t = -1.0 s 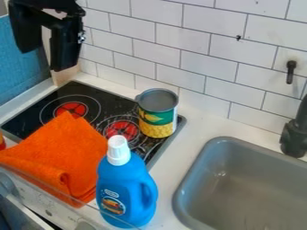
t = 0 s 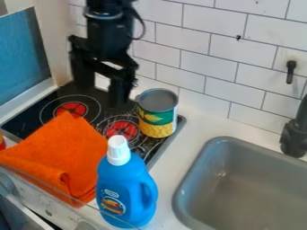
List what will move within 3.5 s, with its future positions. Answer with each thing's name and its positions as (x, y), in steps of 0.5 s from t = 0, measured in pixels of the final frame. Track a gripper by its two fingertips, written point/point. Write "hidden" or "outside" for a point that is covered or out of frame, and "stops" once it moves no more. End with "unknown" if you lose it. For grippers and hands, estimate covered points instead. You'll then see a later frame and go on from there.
green and yellow corn can: (158, 113) (158, 113) (158, 113) (158, 113) (152, 111) (134, 105) (108, 97) (100, 95)
black robot gripper: (83, 89)/(114, 106) (138, 100)/(169, 115) (173, 113)/(205, 127) (188, 121)/(219, 135) (179, 118)/(210, 131) (153, 109)/(183, 120) (119, 96)/(148, 104) (97, 90)/(125, 98)

